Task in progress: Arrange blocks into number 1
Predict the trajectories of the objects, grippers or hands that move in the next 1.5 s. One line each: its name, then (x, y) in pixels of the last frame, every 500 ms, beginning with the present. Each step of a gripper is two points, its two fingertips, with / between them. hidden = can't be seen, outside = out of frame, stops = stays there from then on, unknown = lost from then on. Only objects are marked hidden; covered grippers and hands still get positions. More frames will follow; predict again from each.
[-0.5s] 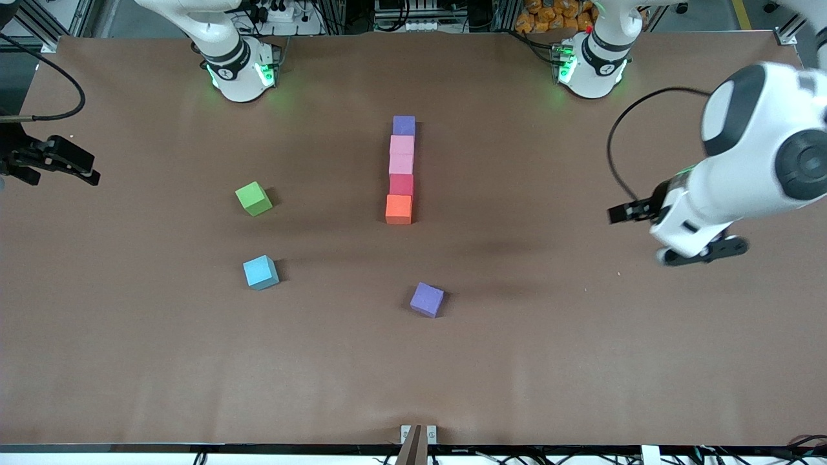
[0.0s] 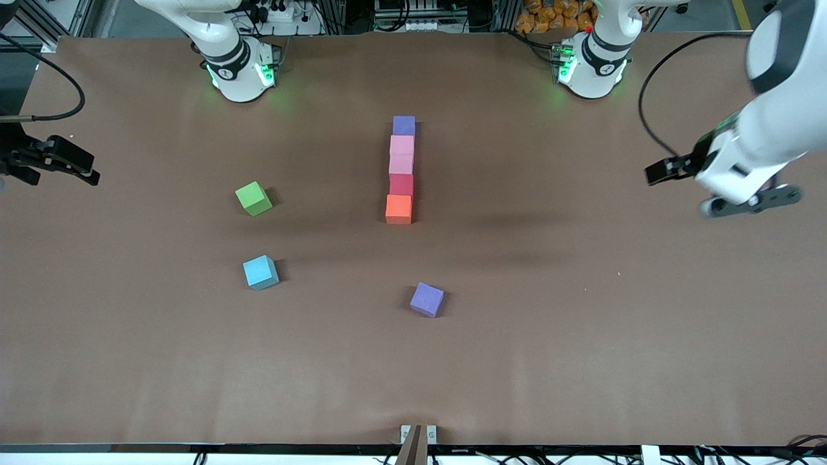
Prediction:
robot's left gripper: (653, 181)/(700, 172) (704, 152)/(760, 146) (691, 154)/(748, 153) (693, 155)/(750, 158)

